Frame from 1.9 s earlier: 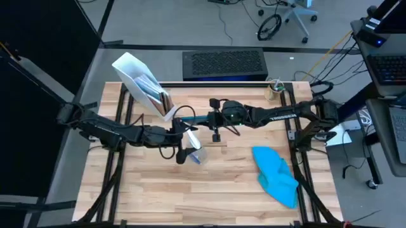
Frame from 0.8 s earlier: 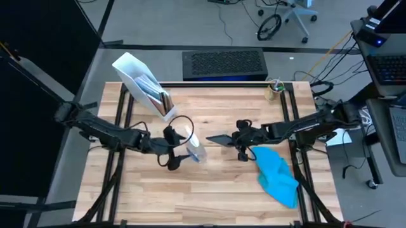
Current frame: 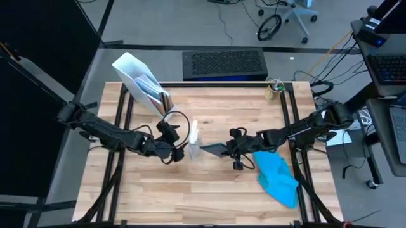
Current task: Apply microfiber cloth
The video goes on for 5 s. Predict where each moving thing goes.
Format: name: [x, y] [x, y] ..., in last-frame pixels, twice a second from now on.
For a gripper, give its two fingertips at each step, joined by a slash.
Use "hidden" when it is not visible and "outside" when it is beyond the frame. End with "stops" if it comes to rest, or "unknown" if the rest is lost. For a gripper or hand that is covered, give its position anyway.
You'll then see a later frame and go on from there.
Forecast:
teal smartphone: [215, 149] [223, 139] [224, 138] [224, 138] [224, 138] [222, 134] [216, 122] [208, 114] [200, 114] [201, 112] [223, 118]
left gripper: [188, 142]/[180, 126] [186, 147]/[178, 129] [188, 149]/[184, 129] [191, 147]/[188, 127] [194, 144]/[193, 124] [201, 144]/[197, 123] [204, 145]/[202, 125] [203, 146]/[202, 127] [201, 145]/[202, 129] [196, 144]/[198, 126] [187, 141]/[186, 122]
right gripper: [221, 153]/[220, 149] [226, 144]/[226, 141] [226, 143]/[226, 139] [226, 142]/[226, 139] [226, 142]/[226, 139] [224, 138]/[224, 135] [215, 126]/[216, 122] [206, 117]/[207, 113] [200, 118]/[200, 114] [202, 115]/[203, 112] [227, 122]/[228, 118]

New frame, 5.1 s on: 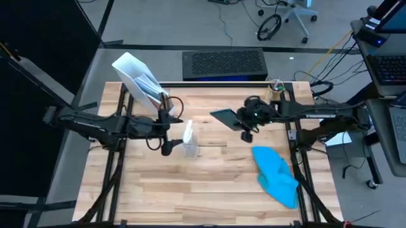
teal smartphone: [228, 119] [229, 148] [226, 161] [222, 164] [220, 166] [219, 169] [219, 169] [217, 169] [215, 175] [216, 179] [218, 182]
clear spray bottle: [190, 141] [189, 141] [191, 142] [192, 142] [194, 142] [198, 140] [200, 143] [200, 143] [200, 143] [201, 140] [202, 136]
left gripper: [185, 141]/[184, 121] [180, 145]/[179, 125] [190, 161]/[188, 140] [203, 173]/[201, 153] [210, 174]/[208, 157] [216, 173]/[214, 158] [217, 168]/[215, 161] [216, 168]/[214, 164] [214, 173]/[213, 170] [215, 175]/[214, 172] [216, 175]/[215, 173]
right gripper: [233, 124]/[234, 120] [232, 154]/[232, 150] [226, 167]/[226, 163] [221, 169]/[221, 165] [220, 171]/[219, 167] [219, 174]/[218, 170] [219, 175]/[218, 170] [222, 176]/[221, 166] [246, 175]/[245, 165] [257, 173]/[256, 157] [265, 172]/[263, 148]

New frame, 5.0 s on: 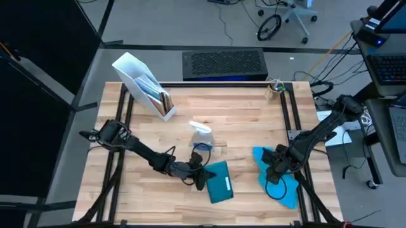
teal smartphone: [218, 182] [220, 182] [221, 182] [221, 185] [218, 189] [216, 193] [214, 196] [213, 198] stops
left gripper: [216, 175]/[215, 173] [217, 174]/[216, 172] [218, 175]/[216, 172] [218, 176]/[217, 174] [218, 176]/[217, 174] [218, 177]/[217, 174] [218, 177]/[217, 174] [218, 177]/[217, 173] [217, 177]/[217, 173] [216, 180]/[216, 175] [213, 185]/[215, 179]
right gripper: [265, 172]/[263, 148] [262, 170]/[261, 151] [261, 168]/[259, 152] [265, 170]/[263, 151] [248, 179]/[248, 165] [232, 188]/[232, 179] [226, 192]/[227, 185] [235, 187]/[235, 179] [244, 181]/[243, 173] [250, 180]/[250, 172] [255, 180]/[255, 173]

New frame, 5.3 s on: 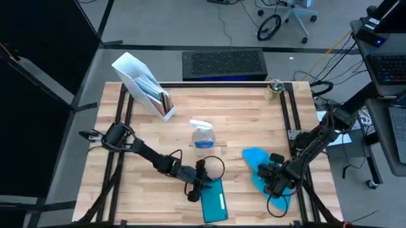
teal smartphone: [214, 200] [214, 197] [214, 192] [215, 192] [216, 191] [216, 191] [216, 191] [217, 191] [218, 191] [220, 191] [223, 190]
blue microfiber cloth: [268, 178] [247, 186] [218, 193] [218, 196] [217, 195] [213, 190] [214, 190] [216, 190] [218, 191] [221, 197] [230, 201]
left gripper: [212, 188]/[214, 181] [213, 183]/[214, 178] [213, 178]/[215, 173] stops
right gripper: [258, 181]/[258, 174] [240, 187]/[240, 182] [212, 192]/[212, 187] [212, 196]/[212, 192] [212, 195]/[212, 191] [208, 188]/[208, 184] [211, 188]/[211, 183] [214, 187]/[214, 183] [217, 189]/[217, 185] [221, 195]/[221, 191] [230, 200]/[230, 196]

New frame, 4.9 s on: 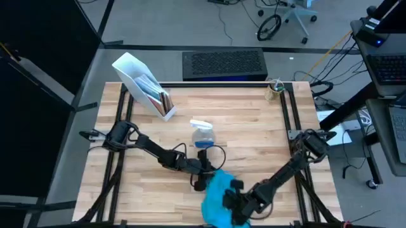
teal smartphone: [221, 191] [225, 189] [225, 189] [224, 189] [224, 189] [226, 190] [228, 191] [230, 188] [223, 184] [204, 178] [196, 176]
blue microfiber cloth: [224, 201] [250, 193] [265, 177] stops
left gripper: [214, 176]/[216, 173] [215, 175]/[216, 173] [215, 177]/[216, 174] [212, 185]/[214, 178] [208, 191]/[210, 184] [211, 193]/[213, 185] [216, 193]/[217, 186] [215, 188]/[217, 182] [205, 188]/[207, 180] [190, 186]/[190, 178] [182, 186]/[182, 178]
right gripper: [224, 200]/[225, 196] [248, 192]/[248, 188] [260, 180]/[261, 173] [248, 188]/[251, 173] [232, 182]/[237, 172] [227, 184]/[232, 177] [226, 189]/[231, 183] [226, 192]/[230, 187] [219, 185]/[222, 181] [201, 180]/[201, 176] [192, 178]/[192, 174]

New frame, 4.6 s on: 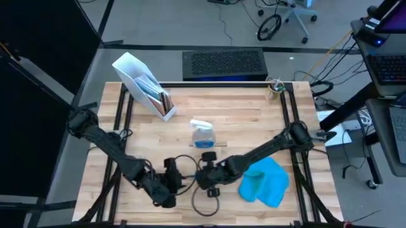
teal smartphone: [200, 177] [195, 176] [192, 175] [190, 174] [188, 173] [185, 170] [183, 167] [181, 167] [177, 167] stops
left gripper: [187, 186]/[187, 177] [181, 186]/[181, 178] [179, 183]/[179, 175] [183, 176]/[184, 169] [180, 175]/[180, 169] [174, 173]/[175, 169] [173, 172]/[173, 168] [172, 172]/[172, 168] [171, 172]/[171, 168] [169, 173]/[169, 168] [169, 175]/[168, 163]
right gripper: [197, 179]/[197, 175] [191, 178]/[191, 174] [187, 176]/[187, 173] [186, 176]/[186, 172] [189, 176]/[189, 172] [195, 177]/[195, 172] [197, 179]/[199, 172] [197, 181]/[202, 171] [196, 181]/[202, 170] [209, 179]/[213, 168] [230, 181]/[233, 170]

